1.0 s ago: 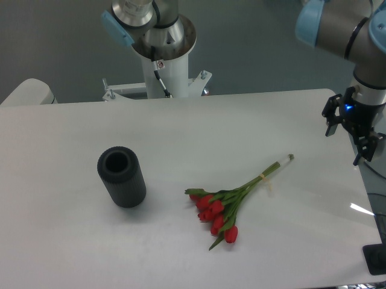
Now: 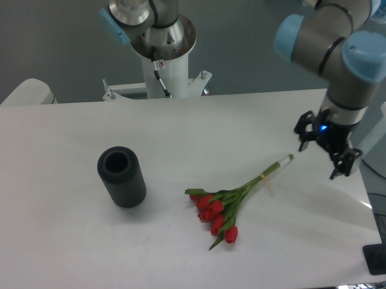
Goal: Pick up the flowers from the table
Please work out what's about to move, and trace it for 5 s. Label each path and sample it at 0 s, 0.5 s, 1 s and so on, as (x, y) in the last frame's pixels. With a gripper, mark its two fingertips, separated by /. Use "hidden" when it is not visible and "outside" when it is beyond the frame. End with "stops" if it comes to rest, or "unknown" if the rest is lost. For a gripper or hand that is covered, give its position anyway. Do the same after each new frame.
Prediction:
bouquet of red tulips: (232, 202) (232, 202) (232, 202) (232, 202) (232, 202) (232, 202) (231, 201) (231, 202) (232, 205) (212, 205) (198, 197)
gripper: (336, 174)/(307, 148) (294, 190)/(264, 168) (272, 189)/(245, 169) (254, 192)/(229, 173) (246, 202)/(221, 182) (244, 205)/(219, 186) (239, 204)/(223, 193) (237, 203)/(226, 196) (243, 206)/(233, 198) (224, 207)/(213, 199) (211, 199)/(198, 191)

